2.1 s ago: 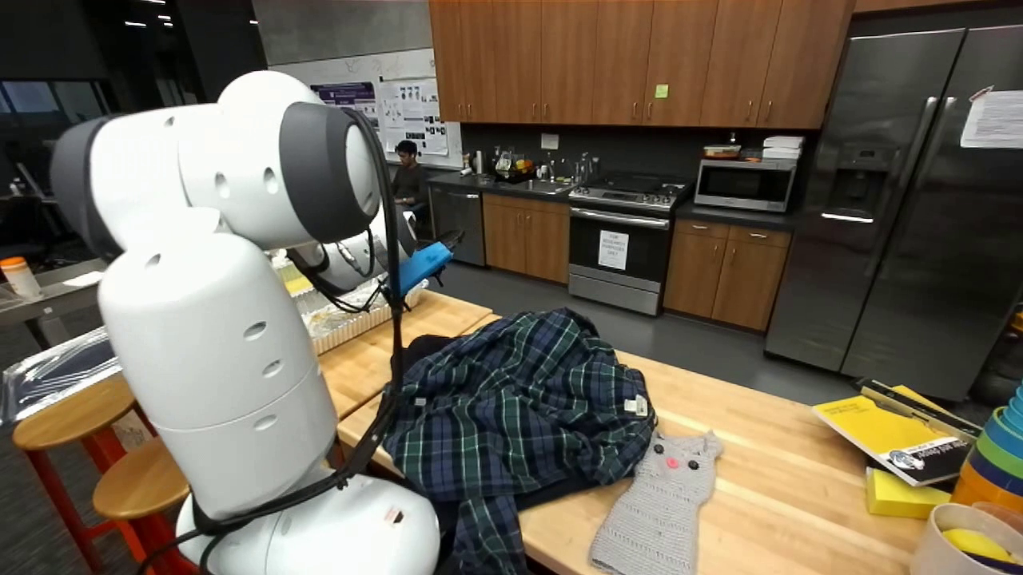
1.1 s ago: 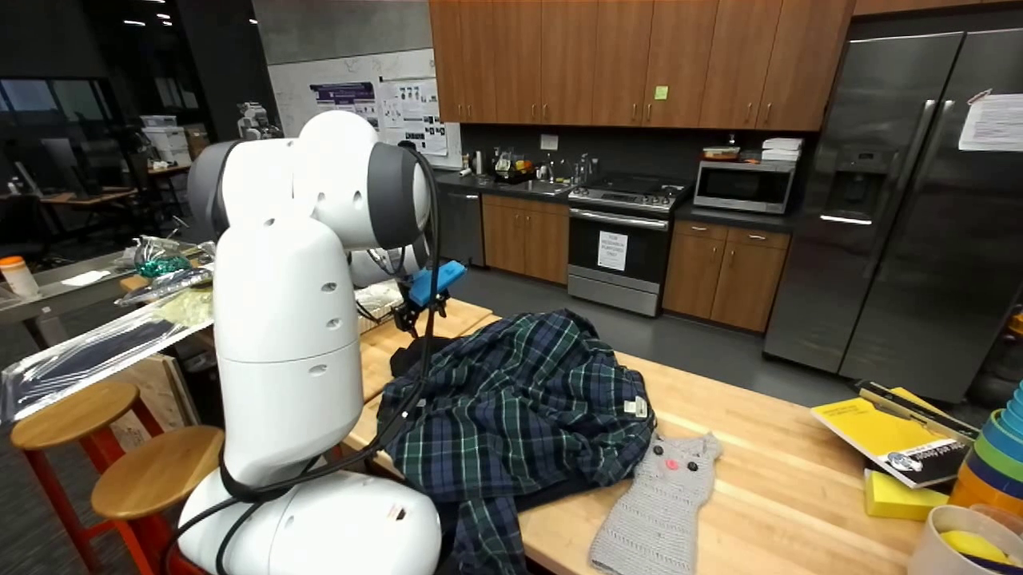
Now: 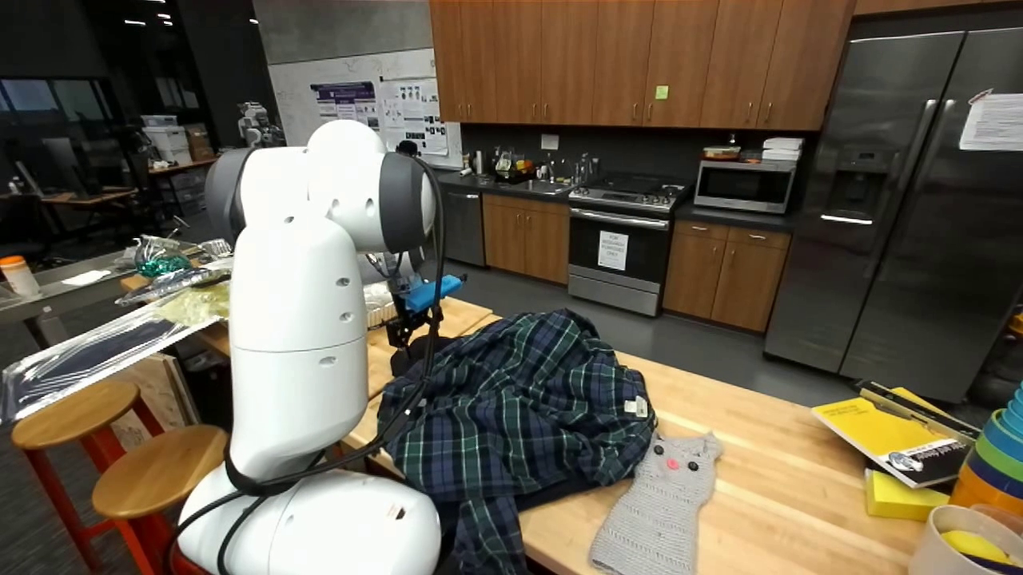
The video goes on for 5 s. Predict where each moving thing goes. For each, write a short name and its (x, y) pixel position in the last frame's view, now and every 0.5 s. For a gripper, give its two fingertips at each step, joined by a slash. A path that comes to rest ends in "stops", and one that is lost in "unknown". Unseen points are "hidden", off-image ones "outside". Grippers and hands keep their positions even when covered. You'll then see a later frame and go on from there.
gripper: (437, 340)/(411, 357) (439, 342)/(418, 361) (411, 350)/(398, 368) (405, 359)/(396, 375) (420, 341)/(407, 361) (445, 327)/(427, 350) (461, 317)/(440, 342) (464, 335)/(435, 356) (461, 339)/(428, 352) (479, 340)/(447, 351) (478, 340)/(447, 353)

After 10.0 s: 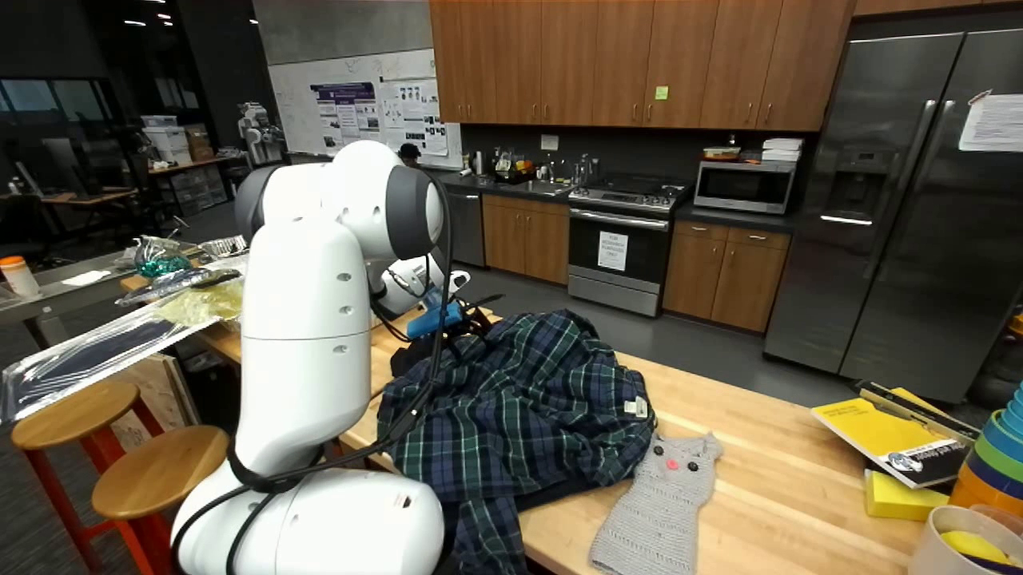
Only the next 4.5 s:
gripper: (490, 346)/(462, 355) (487, 352)/(463, 361) (477, 356)/(469, 359) (472, 356)/(472, 356) (467, 340)/(467, 340) (446, 296)/(446, 296) (438, 288)/(434, 291) (445, 286)/(429, 299) (435, 302)/(409, 322) (457, 328)/(427, 349)

